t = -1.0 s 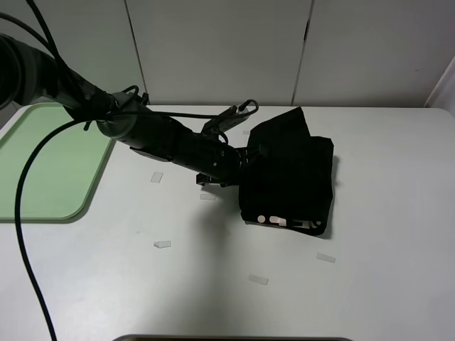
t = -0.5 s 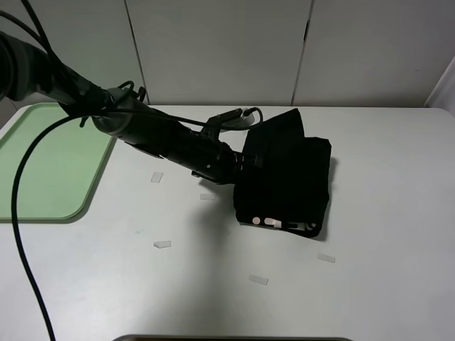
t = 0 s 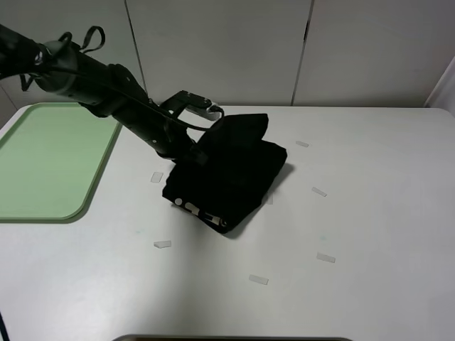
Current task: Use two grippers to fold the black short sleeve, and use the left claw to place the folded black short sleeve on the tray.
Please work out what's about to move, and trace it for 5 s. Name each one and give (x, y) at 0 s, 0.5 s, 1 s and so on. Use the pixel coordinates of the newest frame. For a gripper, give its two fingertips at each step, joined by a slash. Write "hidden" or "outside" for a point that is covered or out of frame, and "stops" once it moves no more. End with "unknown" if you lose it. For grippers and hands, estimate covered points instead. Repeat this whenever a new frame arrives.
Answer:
folded black shirt: (225, 171) (162, 168) (113, 160) (66, 152) (49, 163) (46, 162) (40, 161) stops
left gripper: (208, 161)/(204, 166) (148, 160)/(144, 165) (99, 152)/(94, 157) (50, 146)/(46, 151) (34, 161)/(28, 170) (38, 153)/(29, 174) (32, 154)/(20, 176) (27, 135)/(18, 155) outside outside outside

